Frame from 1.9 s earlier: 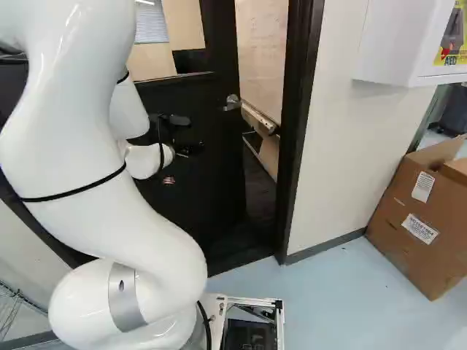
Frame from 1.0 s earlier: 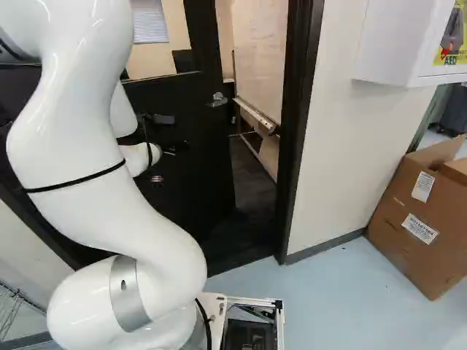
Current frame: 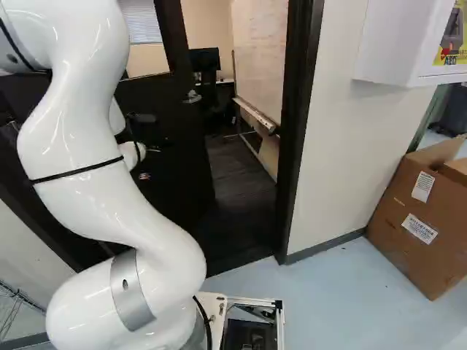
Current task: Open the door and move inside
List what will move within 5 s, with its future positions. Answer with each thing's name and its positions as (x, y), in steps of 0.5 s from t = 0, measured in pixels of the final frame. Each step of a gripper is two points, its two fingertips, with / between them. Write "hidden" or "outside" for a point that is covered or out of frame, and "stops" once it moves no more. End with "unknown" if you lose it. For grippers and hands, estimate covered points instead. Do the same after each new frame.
black door with window: (123, 109) (115, 108) (105, 106) (96, 106) (87, 106) (79, 106) (74, 107) (68, 107) (63, 108) (60, 110) (57, 112)
black two-finger gripper: (169, 140)/(139, 139) (159, 139)/(131, 139) (150, 138)/(123, 138) (145, 138)/(118, 138) (140, 137)/(113, 137) (136, 137)/(109, 137) (140, 137)/(112, 137) (143, 136)/(115, 136) (147, 135)/(119, 135) (153, 135)/(125, 135) (162, 134)/(132, 134)

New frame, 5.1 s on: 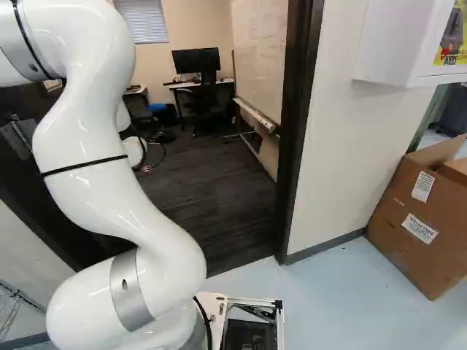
black door with window: (57, 112) (56, 114) (56, 114) (56, 114) (56, 114) (56, 114) (58, 115) (59, 116) (61, 118) (67, 123) (70, 131)
black two-finger gripper: (163, 133)/(134, 133) (177, 134)/(145, 133) (198, 140)/(162, 138) (215, 147)/(175, 144) (225, 156)/(181, 153) (234, 164)/(187, 161) stops

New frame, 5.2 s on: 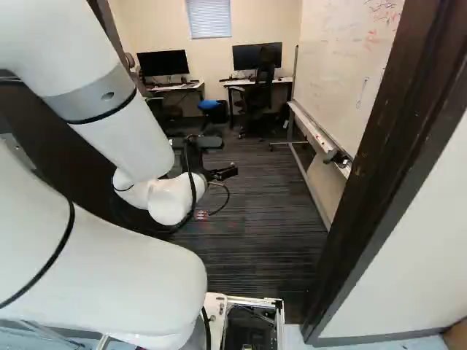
black door with window: (71, 134) (68, 145) (62, 158) (55, 177) (49, 197) (42, 233) (35, 281) (35, 314) (31, 329) (23, 337) (19, 340)

